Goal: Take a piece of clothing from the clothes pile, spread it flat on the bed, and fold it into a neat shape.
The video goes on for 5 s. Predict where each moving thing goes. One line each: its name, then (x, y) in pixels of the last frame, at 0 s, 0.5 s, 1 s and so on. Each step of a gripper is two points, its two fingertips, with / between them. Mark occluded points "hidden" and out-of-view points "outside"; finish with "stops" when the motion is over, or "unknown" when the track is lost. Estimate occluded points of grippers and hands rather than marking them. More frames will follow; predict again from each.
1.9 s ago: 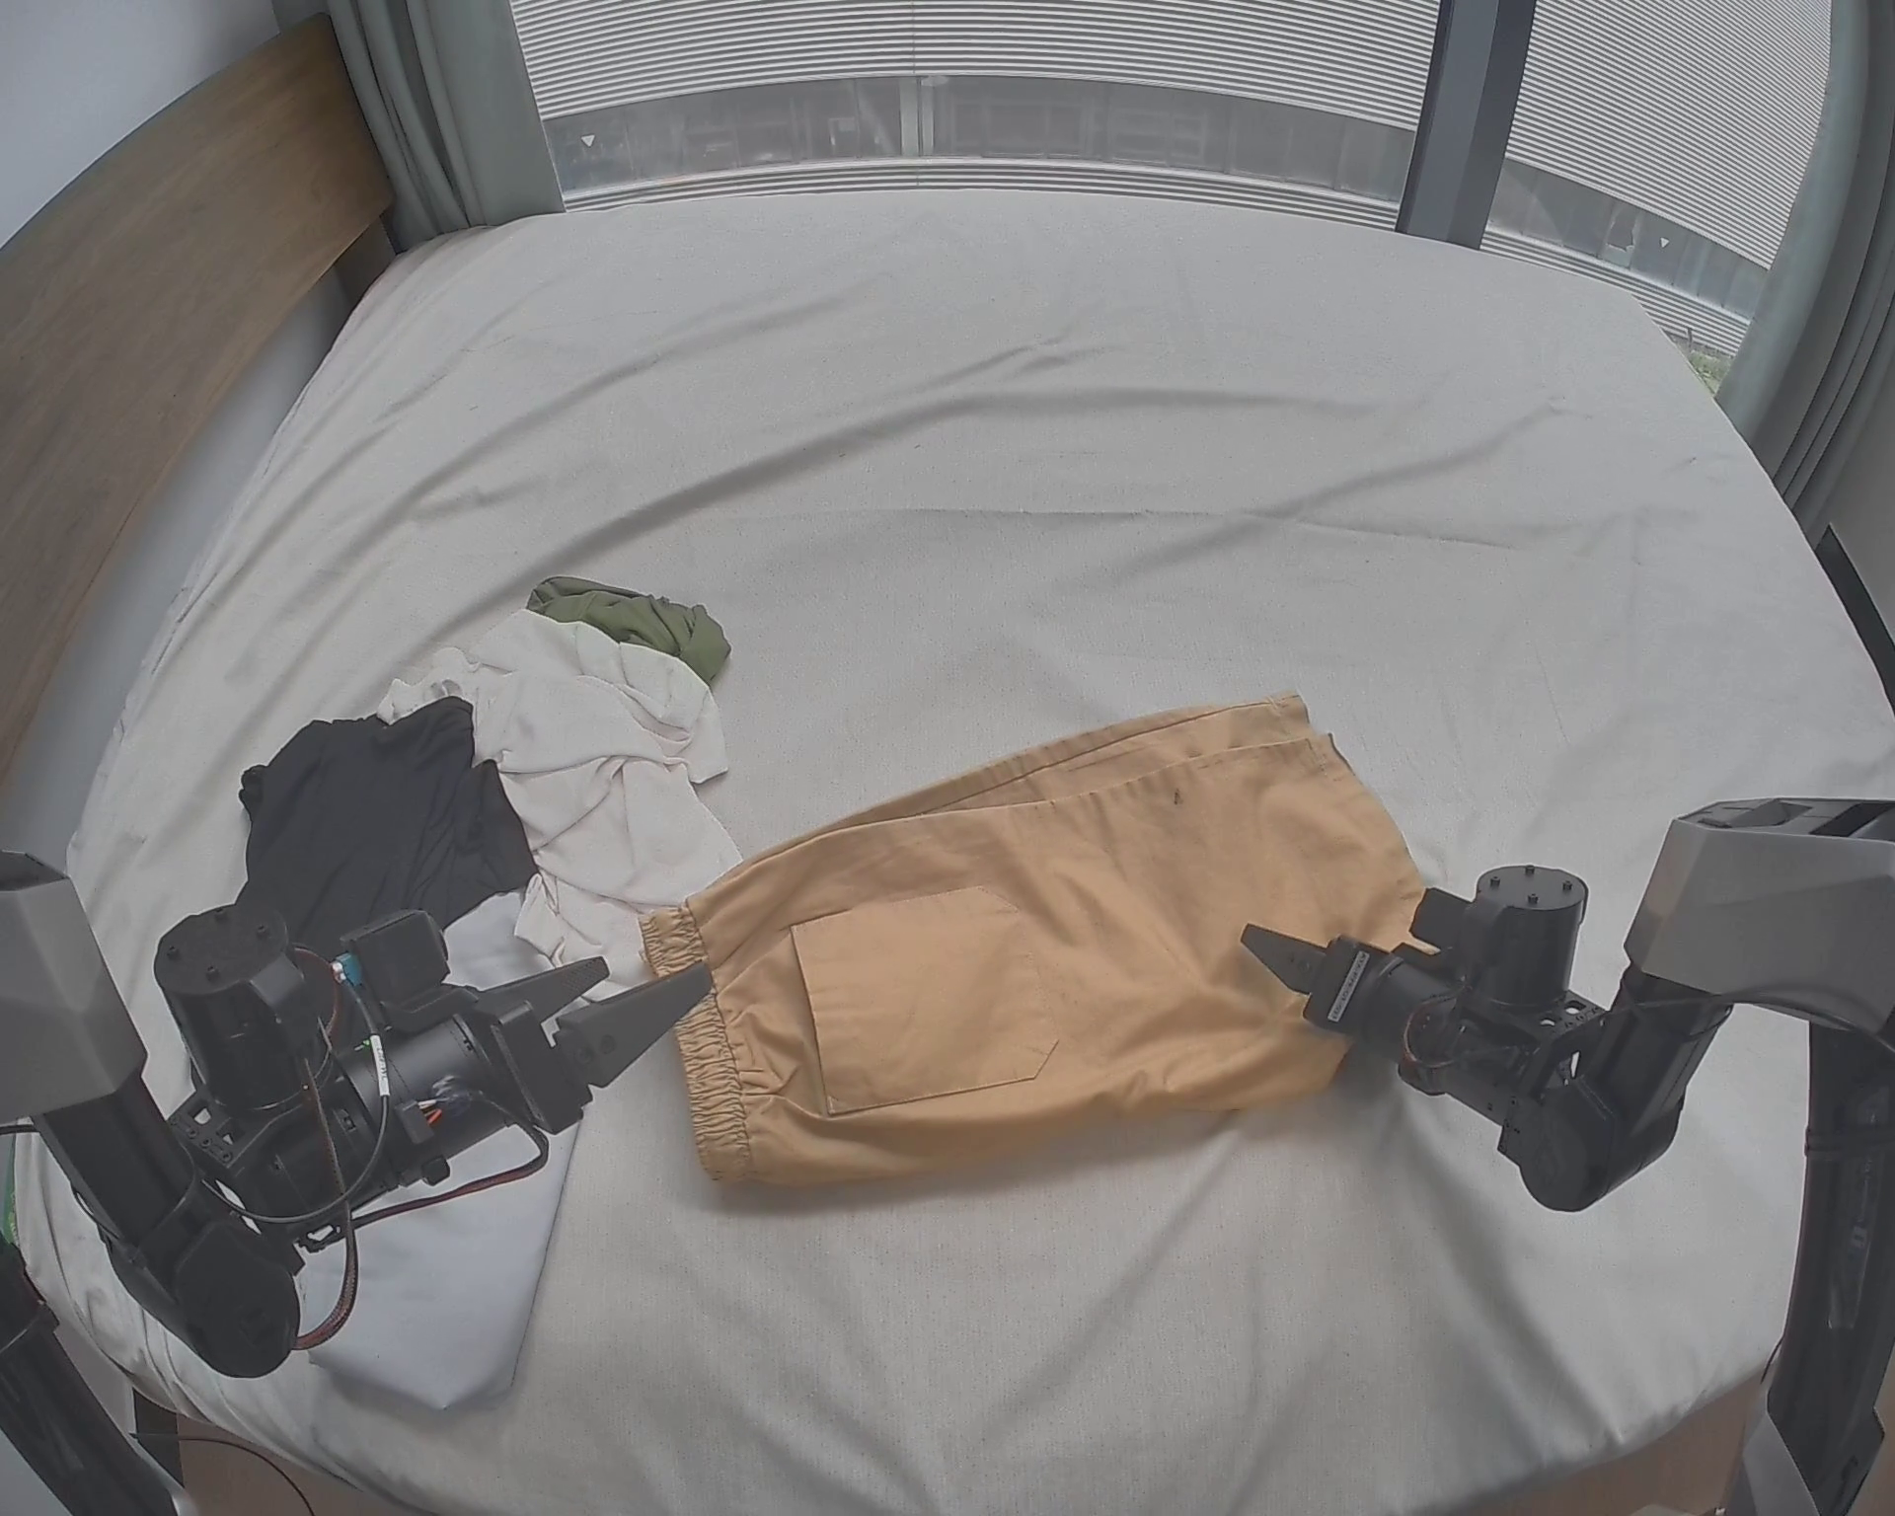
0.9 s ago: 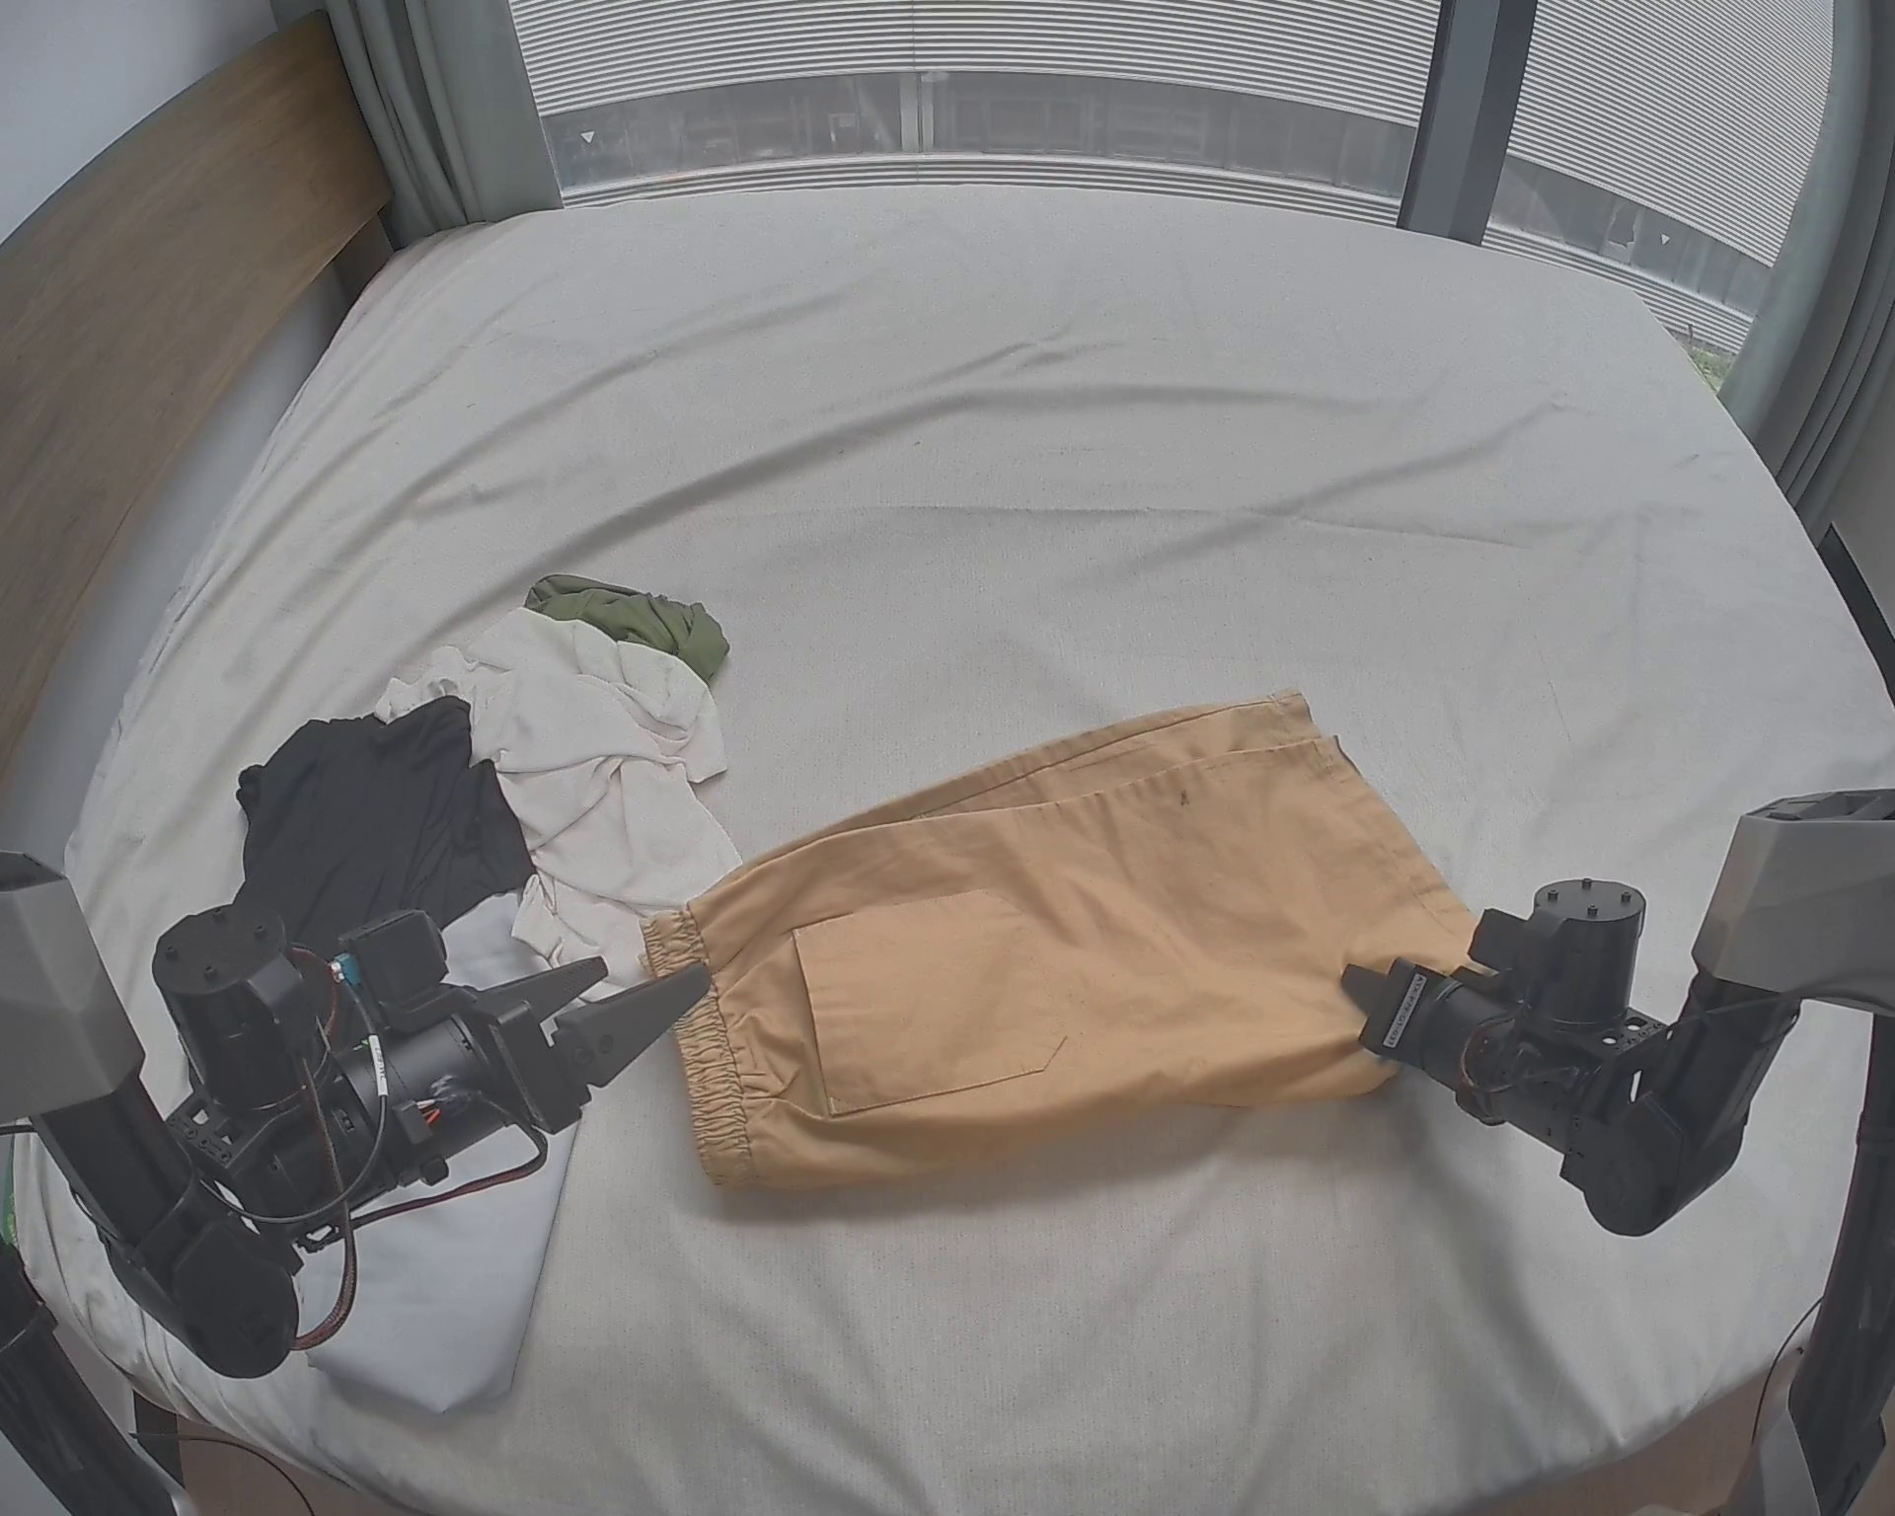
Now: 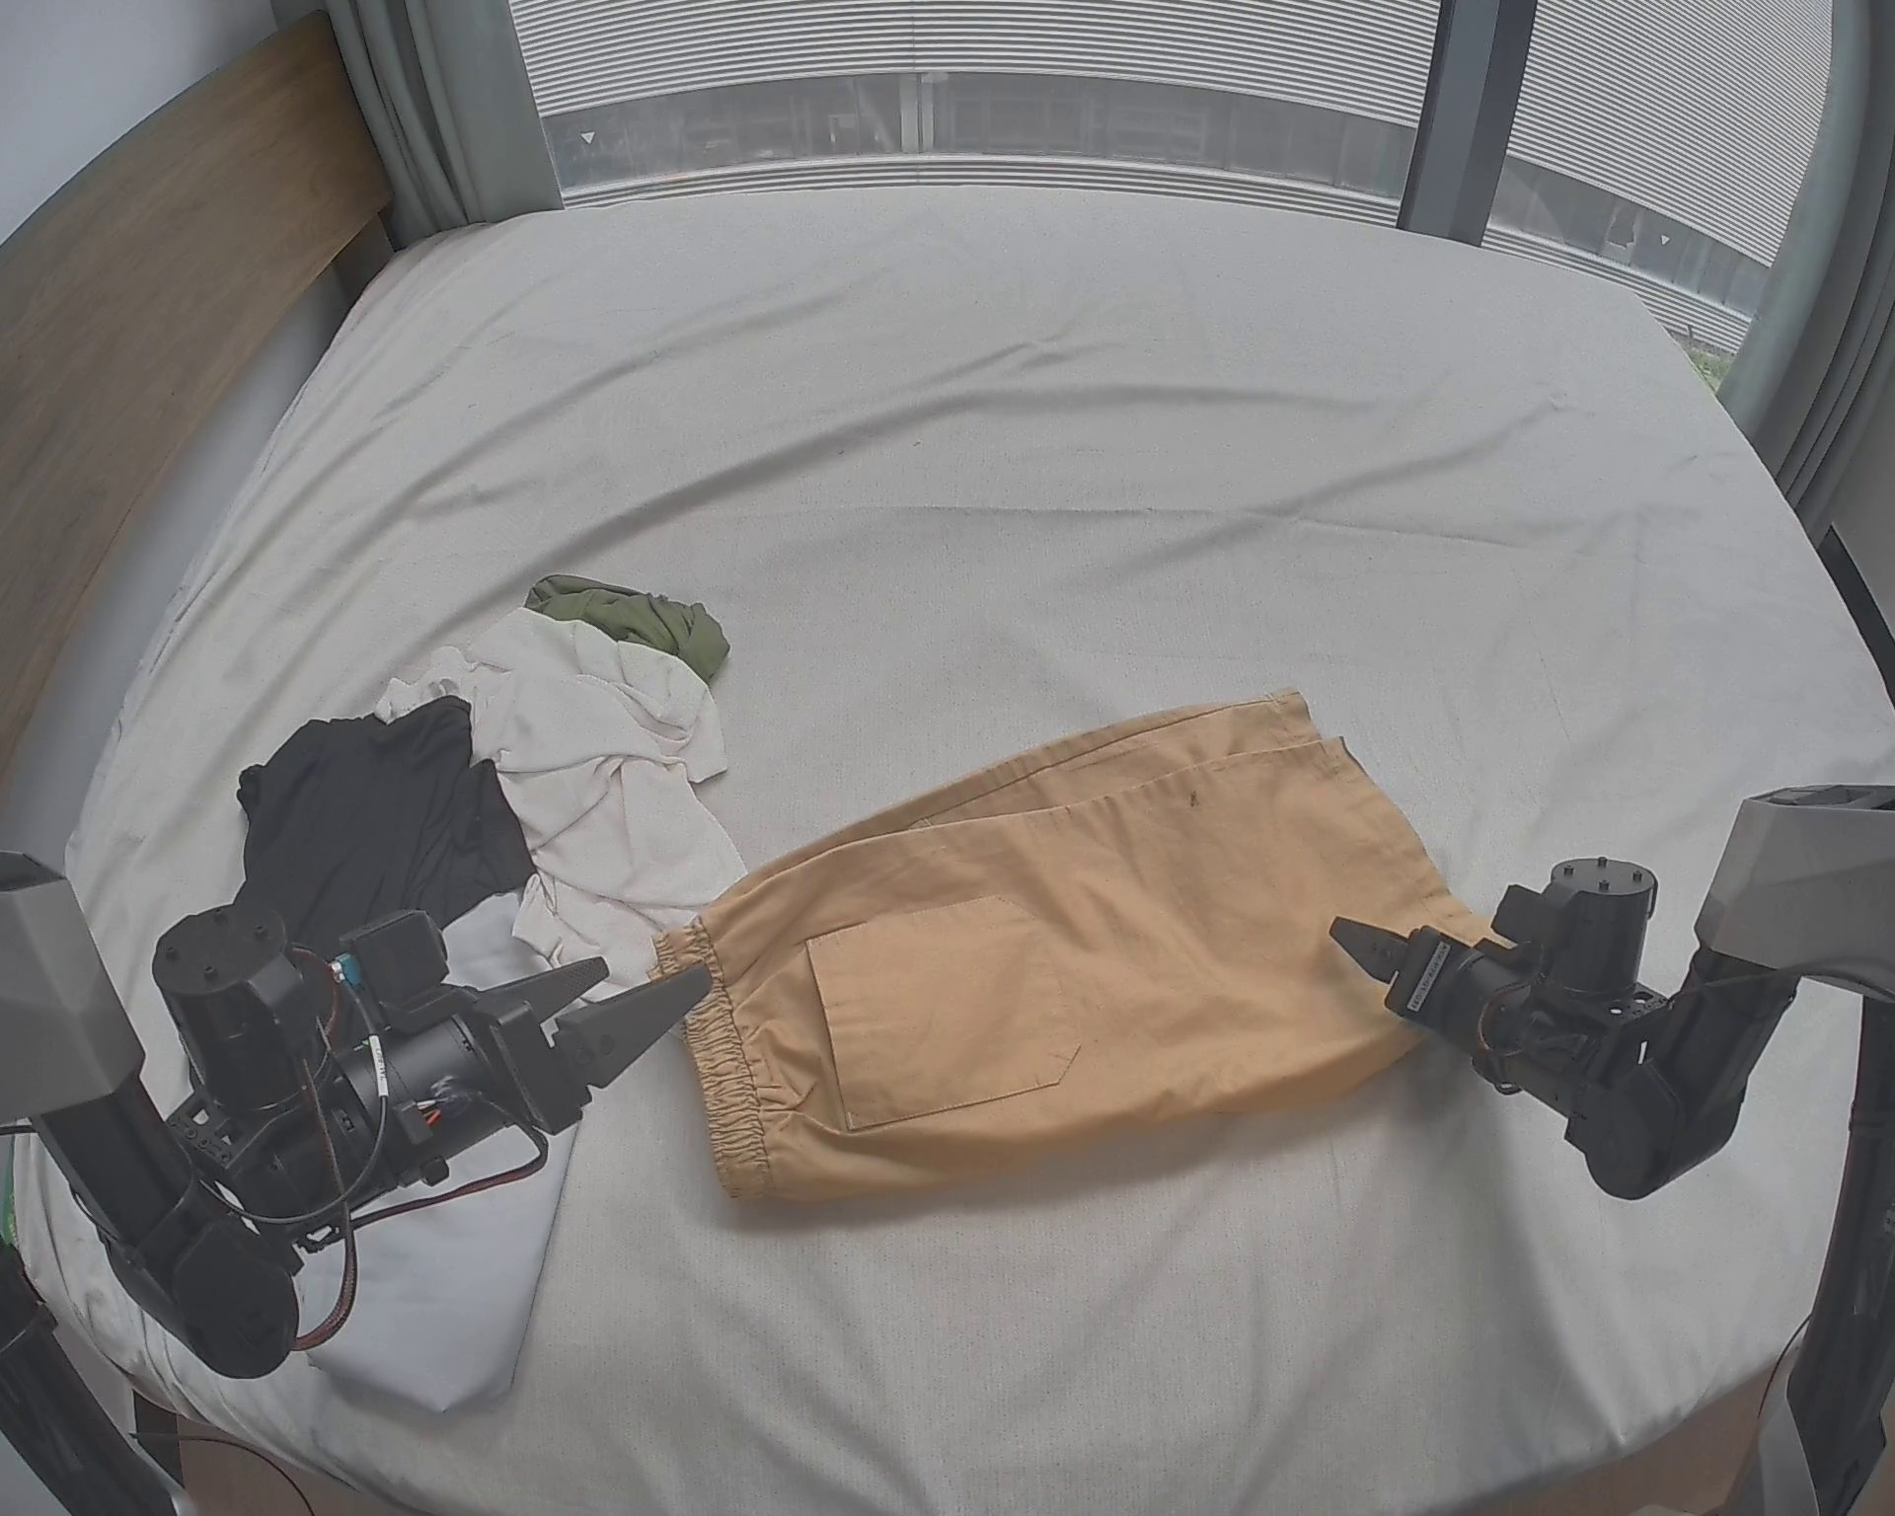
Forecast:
tan shorts: (1075, 951) (1072, 953) (1093, 971) (1135, 1015) (1181, 1058) (1195, 1067) stops
robot's right gripper: (1341, 911)/(1429, 954) (1341, 932)/(1352, 938) (1397, 965)/(1409, 970) (1445, 1039)/(1458, 1043) (1487, 1116)/(1500, 1118) (1506, 1072)/(1595, 1096) (1603, 850)/(1676, 887) (1510, 778)/(1584, 813) (1481, 833)/(1556, 866) (1462, 869)/(1537, 899) (1482, 901)/(1499, 908)

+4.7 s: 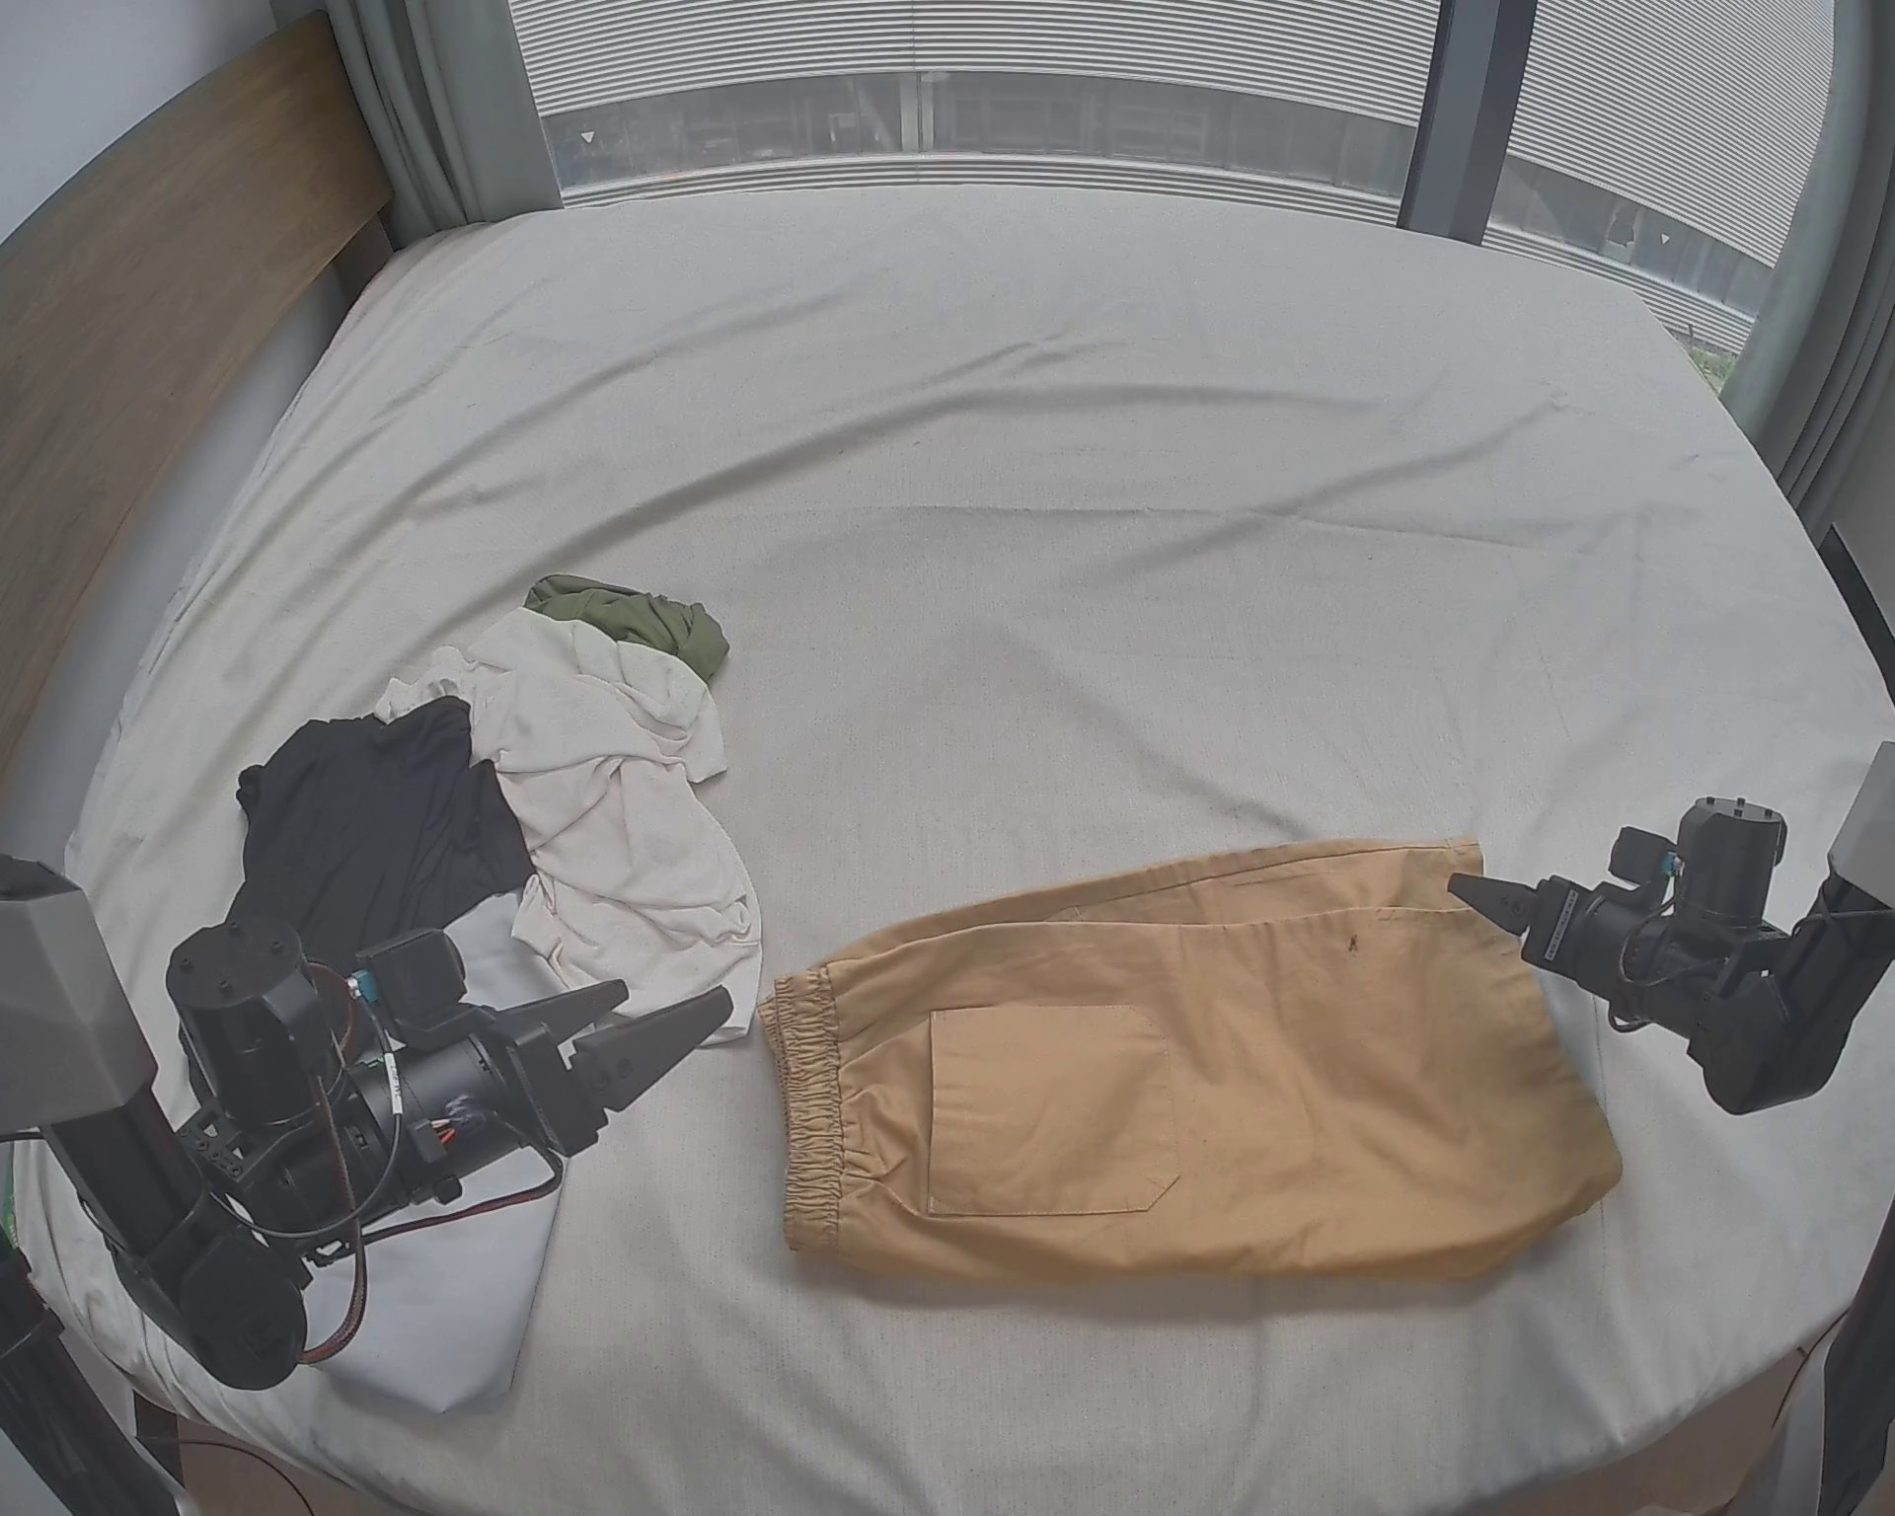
robot's left gripper: (622, 986)/(721, 1000) (622, 986)/(721, 1000) (623, 991)/(723, 1005) (629, 1007)/(729, 1020) (635, 1024)/(735, 1036) (672, 1082)/(772, 1090) (725, 1145)/(827, 1152) (766, 1144)/(865, 1144) (807, 1130)/(903, 1117) (853, 1125)/(941, 1089) (889, 1118)/(904, 1112)
robot's right gripper: (1456, 876)/(1532, 906) (1488, 904)/(1494, 906) (1495, 849)/(1501, 851) (1513, 793)/(1518, 796) (1503, 781)/(1512, 785) (1473, 765)/(1547, 801) (1476, 753)/(1550, 789) (1475, 746)/(1549, 780) stops

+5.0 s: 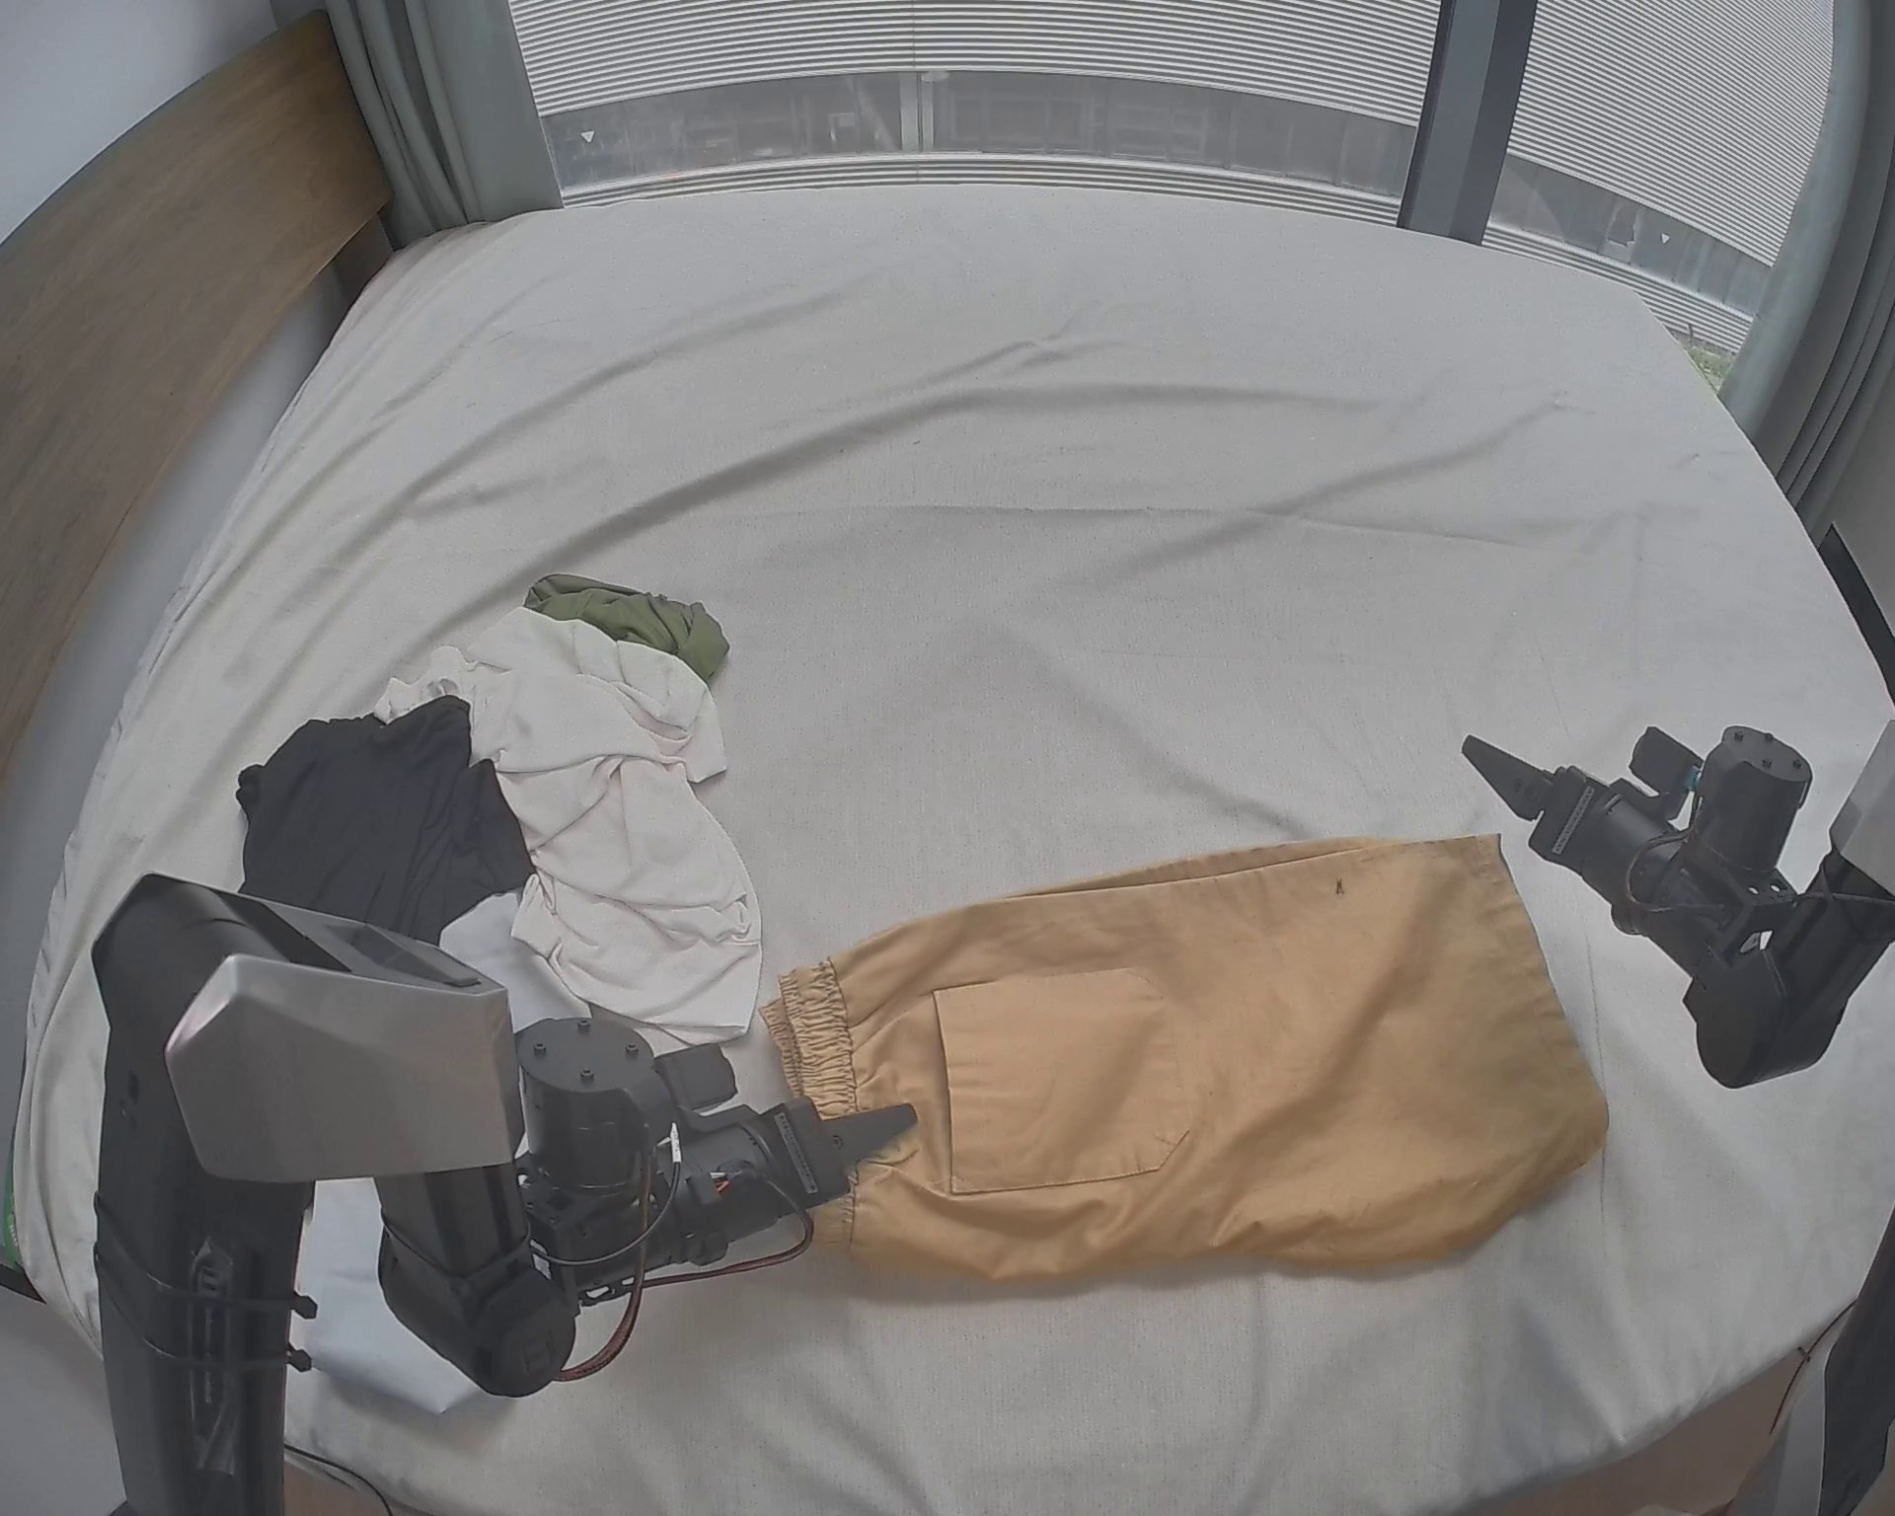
tan shorts: (1202, 1066) (1175, 1060) (1119, 1081) (1066, 1096) (1056, 1102) (1121, 1093) (1178, 1081) (1211, 1075) (1232, 1075) (1243, 1078) (1247, 1085)
robot's left gripper: (889, 1118)/(904, 1112) (851, 1086)/(864, 1080) (779, 1100)/(791, 1092) (682, 1115)/(693, 1108) (767, 1100)/(779, 1095) (910, 1024)/(924, 1021) (1078, 1000)/(1095, 998) (1213, 1017)/(1230, 1014) (1310, 997)/(1330, 992) (1363, 1004)/(1382, 999) (1365, 1023)/(1384, 1019)
robot's right gripper: (1474, 737)/(1548, 771) (1473, 749)/(1547, 782) (1470, 755)/(1544, 787) (1444, 768)/(1520, 798) (1408, 788)/(1487, 813) (1401, 794)/(1480, 819) (1400, 793)/(1479, 818) (1400, 792)/(1479, 816) stops

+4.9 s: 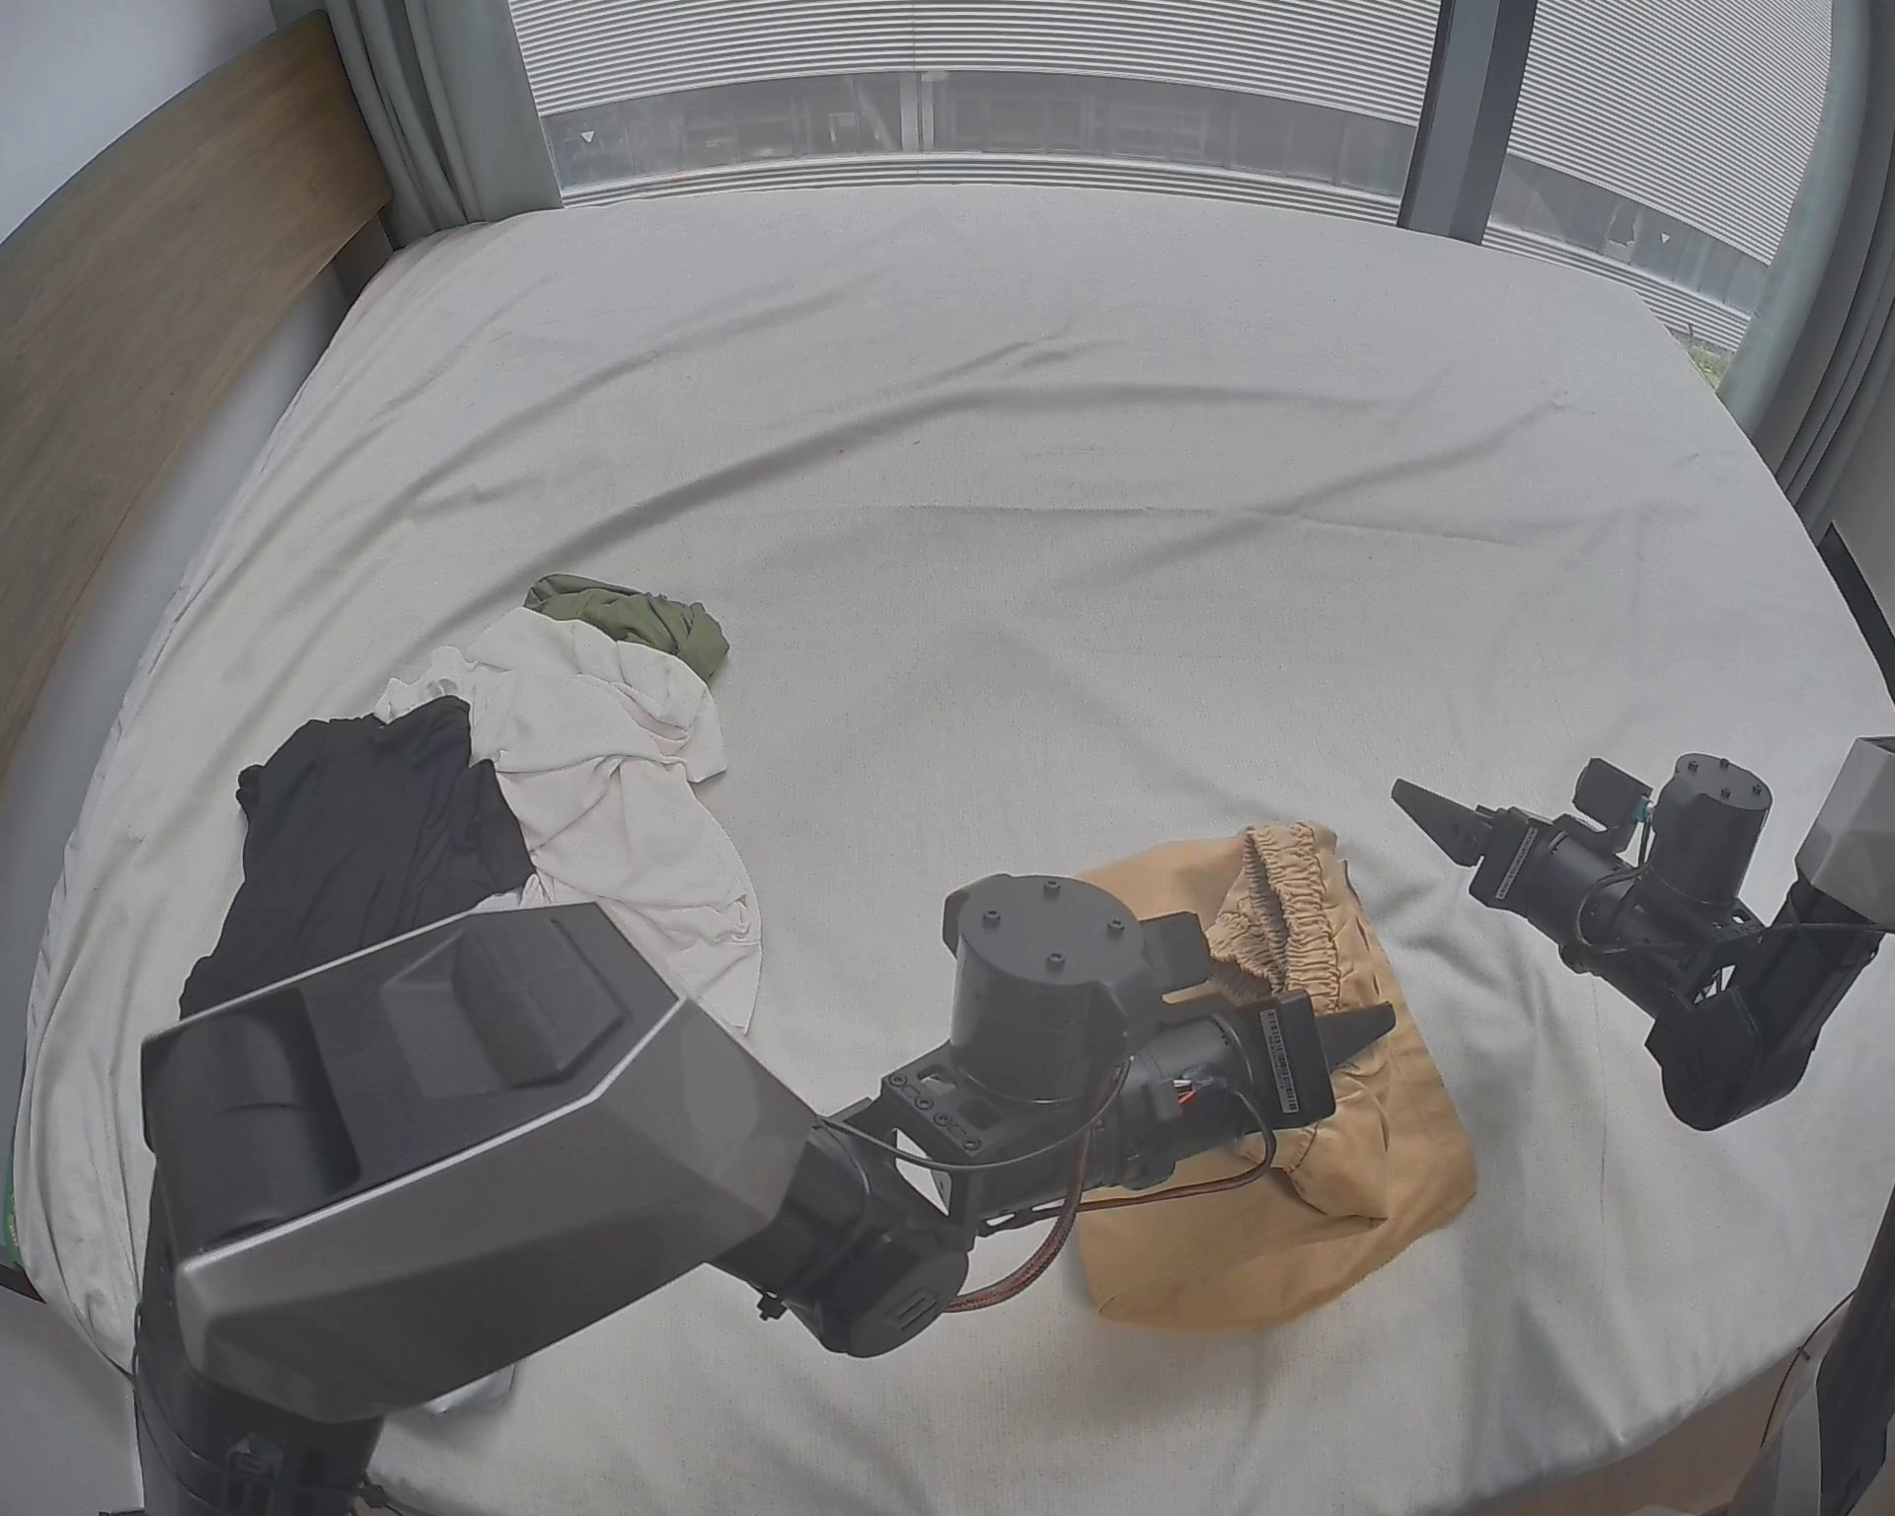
robot's left gripper: (1366, 1018)/(1385, 1014) (1321, 1047)/(1438, 1025) (1302, 1035)/(1435, 1014) (1179, 1015)/(1318, 989) (949, 905)/(1085, 871) (749, 925)/(885, 960) (692, 949)/(820, 999) (691, 965)/(818, 1017) stops
robot's right gripper: (1403, 780)/(1481, 805) (1405, 777)/(1483, 801) (1408, 779)/(1486, 804) (1405, 807)/(1484, 833) (1404, 832)/(1486, 858) (1449, 896)/(1537, 910) (1476, 1044)/(1566, 1054) (1430, 1135)/(1517, 1147) (1378, 1167)/(1464, 1178) (1355, 1146)/(1404, 1156) (1349, 1125)/(1365, 1127)

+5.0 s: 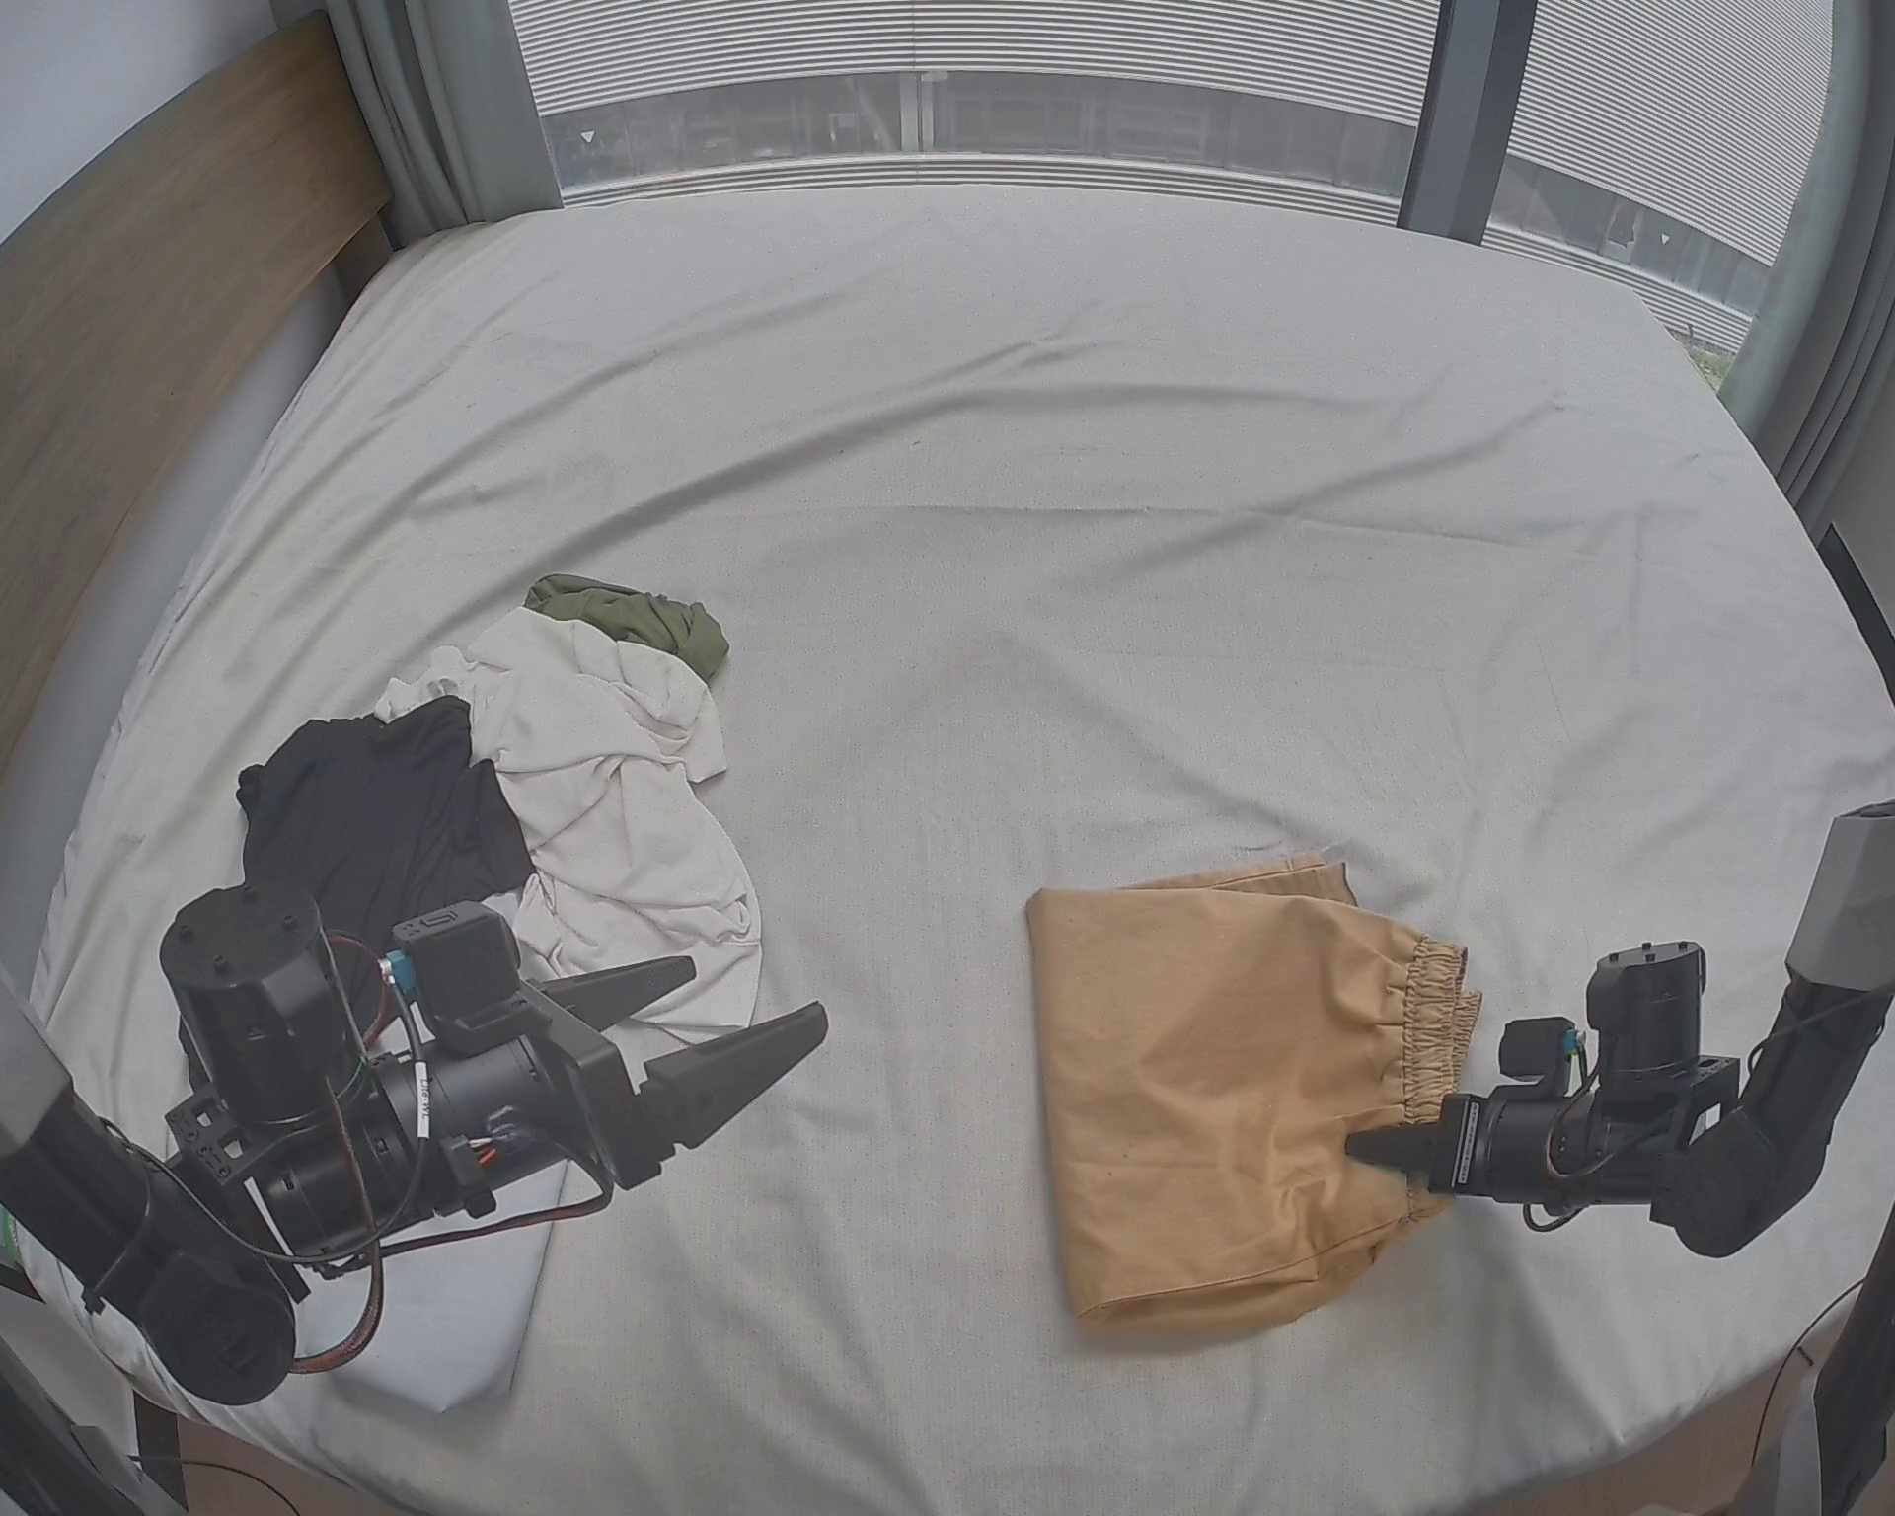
tan shorts: (1241, 1090) (1223, 1081) (1217, 1010) (1217, 882) (1173, 693) (1118, 604) (1063, 515) (1057, 634) (1079, 674) (1094, 699) (1095, 699)
robot's left gripper: (690, 966)/(816, 1019) (664, 948)/(785, 998) (652, 937)/(773, 984) (651, 947)/(771, 996) (651, 950)/(770, 998) (656, 959)/(776, 1007) (652, 967)/(771, 1014) (648, 960)/(766, 1007) (641, 957)/(757, 998) (642, 945)/(753, 975) (659, 1001)/(774, 1072)
robot's right gripper: (1349, 1125)/(1365, 1127) (1316, 1080)/(1328, 1079) (1310, 947)/(1317, 946) (1292, 791)/(1299, 794) (1234, 561)/(1243, 574) (1150, 497)/(1161, 512) (1112, 412)/(1125, 427) (1128, 605)/(1142, 617) (1163, 743)/(1182, 756) (1156, 759)/(1238, 804) (1310, 745)/(1394, 787)

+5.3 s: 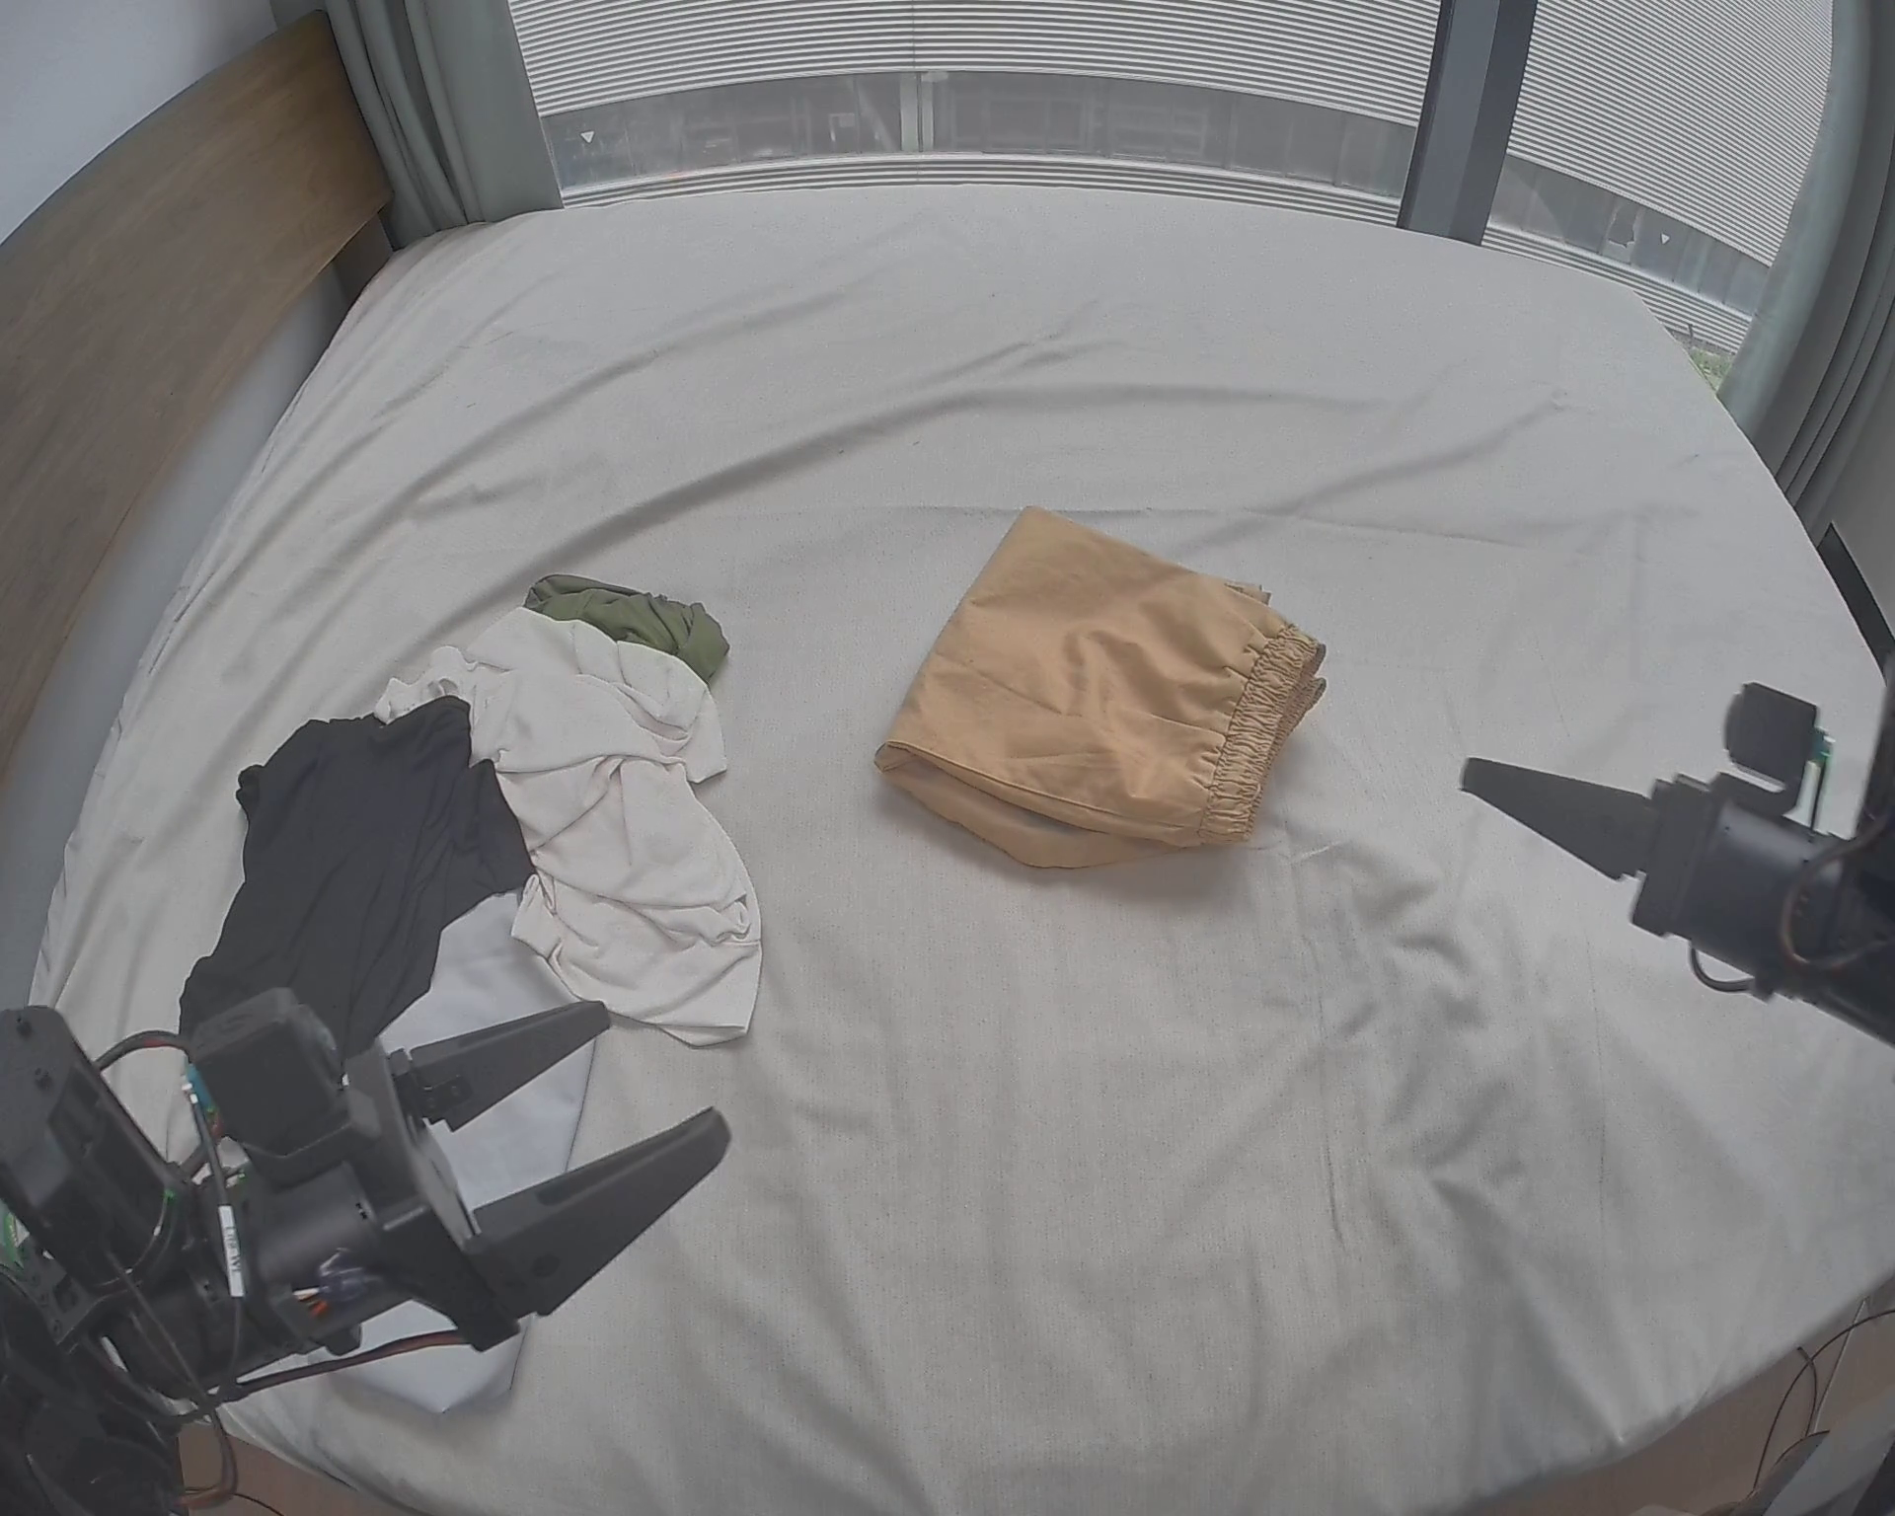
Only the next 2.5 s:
robot's left gripper: (582, 1016)/(695, 1140) (360, 1196)/(472, 1354) (178, 1238)/(288, 1381) (142, 1258)/(268, 1395) (119, 1262)/(247, 1362) (92, 1269)/(229, 1354)
robot's right gripper: (1511, 769)/(1572, 786) (1828, 970)/(1836, 928) (1836, 1262)/(1872, 1155) (1786, 1310)/(1860, 1201) (1801, 1251)/(1888, 1193) (1792, 1260)/(1888, 1196)

